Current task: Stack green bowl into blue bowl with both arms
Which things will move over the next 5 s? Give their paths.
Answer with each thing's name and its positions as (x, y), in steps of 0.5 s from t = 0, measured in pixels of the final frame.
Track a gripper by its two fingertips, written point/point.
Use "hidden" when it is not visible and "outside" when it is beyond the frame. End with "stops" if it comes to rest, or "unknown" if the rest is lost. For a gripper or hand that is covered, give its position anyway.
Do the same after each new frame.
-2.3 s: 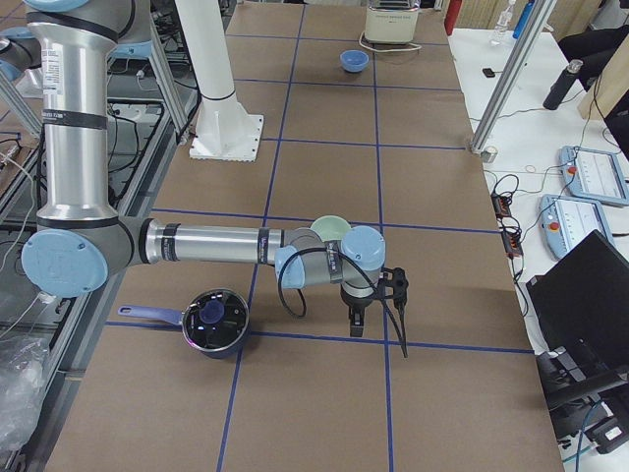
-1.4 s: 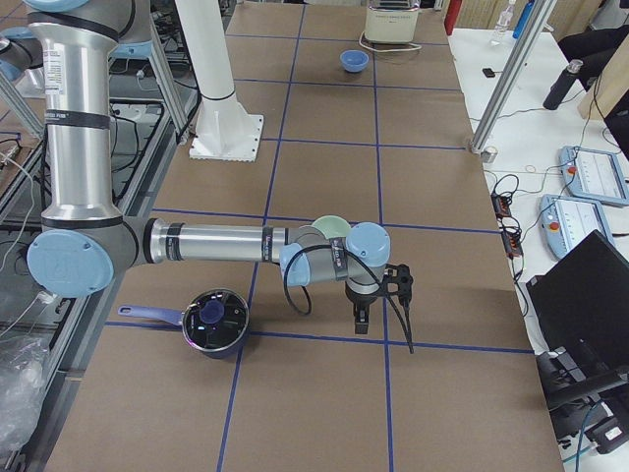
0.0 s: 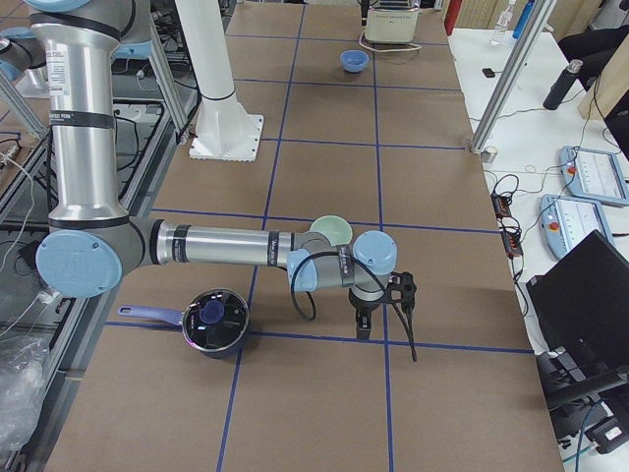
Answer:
blue bowl: (354, 61) (354, 61) (354, 61) (354, 61) (354, 61) (354, 61) (356, 62) (359, 60) (360, 66) (359, 84) (357, 102)
robot's left gripper: (364, 17)/(363, 25) (362, 36)/(361, 43) (361, 42)/(360, 49) (358, 45)/(357, 52) (357, 50)/(356, 54) (356, 52)/(355, 54) (356, 53)/(356, 53) (354, 53)/(354, 53) (360, 54)/(360, 54) (359, 74)/(359, 74) (354, 93)/(354, 94)

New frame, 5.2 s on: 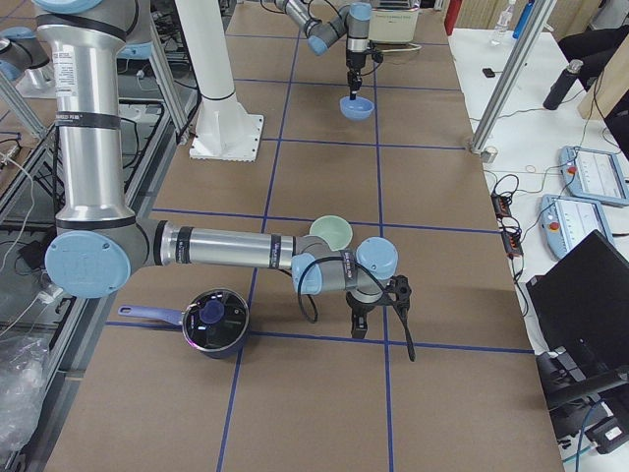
blue bowl: (357, 108) (353, 118) (350, 128) (348, 130) stops
robot's left gripper: (351, 99)/(352, 99) (347, 114)/(347, 114) (344, 118)/(345, 119) (343, 120)/(343, 120) (342, 120)/(343, 122) (342, 113)/(346, 119) (348, 106)/(352, 111) stops
robot's right gripper: (354, 299)/(355, 331) (354, 297)/(355, 328) (353, 288)/(356, 319) (352, 284)/(356, 315) (353, 281)/(358, 311) (361, 270)/(369, 299) (359, 256)/(369, 284) (348, 238)/(357, 264) (344, 241)/(350, 256) (341, 239)/(346, 254) (339, 241)/(344, 253)

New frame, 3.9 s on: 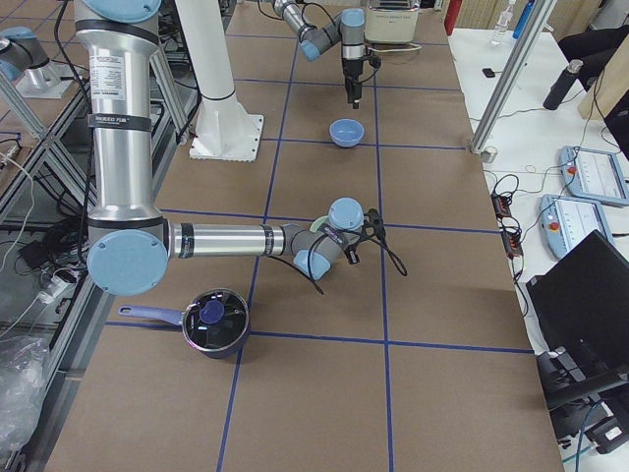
green bowl: (331, 233) (331, 233) (330, 232) (331, 231) (333, 227) (335, 222) (339, 214) (348, 197) (360, 172) (364, 149) (360, 126)
robot's left gripper: (350, 103)/(355, 109) (350, 103)/(355, 108) (350, 103)/(355, 109) (350, 103)/(355, 109) (350, 103)/(355, 109) (350, 103)/(355, 109) (352, 102)/(357, 107) (356, 92)/(359, 97) (360, 79)/(362, 85) (365, 57)/(364, 63) (366, 48)/(364, 55)
robot's right gripper: (344, 241)/(350, 256) (341, 239)/(346, 255) (339, 240)/(344, 253) (342, 243)/(343, 247) (343, 241)/(344, 244) (344, 239)/(344, 241) (347, 233)/(348, 234) (357, 216)/(358, 218) (371, 192)/(371, 194) (373, 162)/(374, 164) (364, 135)/(365, 136)

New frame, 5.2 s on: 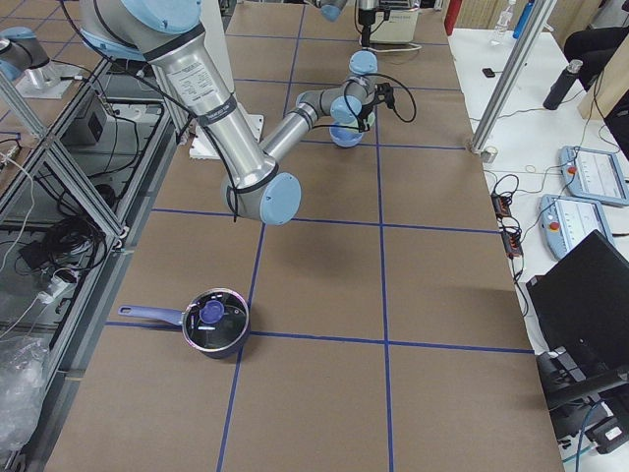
green bowl: (359, 118) (354, 118) (350, 118) (349, 120) (349, 122) (350, 123) (351, 124) (350, 124) (350, 125) stops

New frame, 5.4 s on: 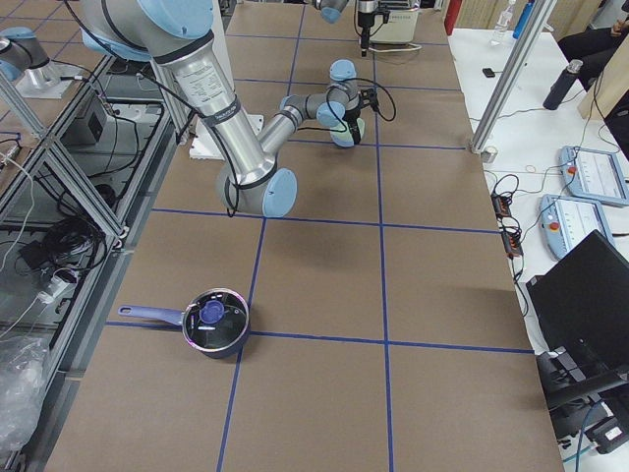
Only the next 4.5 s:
robot's left gripper: (365, 49)/(362, 56) (365, 49)/(362, 56) (365, 49)/(363, 56) (365, 49)/(363, 56) (367, 46)/(364, 54) (374, 24)/(370, 32) (372, 3)/(367, 11) outside/(365, 3) outside/(363, 3) outside/(357, 5)
robot's right gripper: (350, 126)/(356, 143) (350, 125)/(357, 143) (355, 125)/(363, 144) (366, 121)/(374, 141) (378, 140)/(386, 162) (377, 167)/(383, 190) (360, 213)/(364, 236) (359, 249)/(357, 275) (362, 278)/(357, 308) (359, 284)/(354, 315)

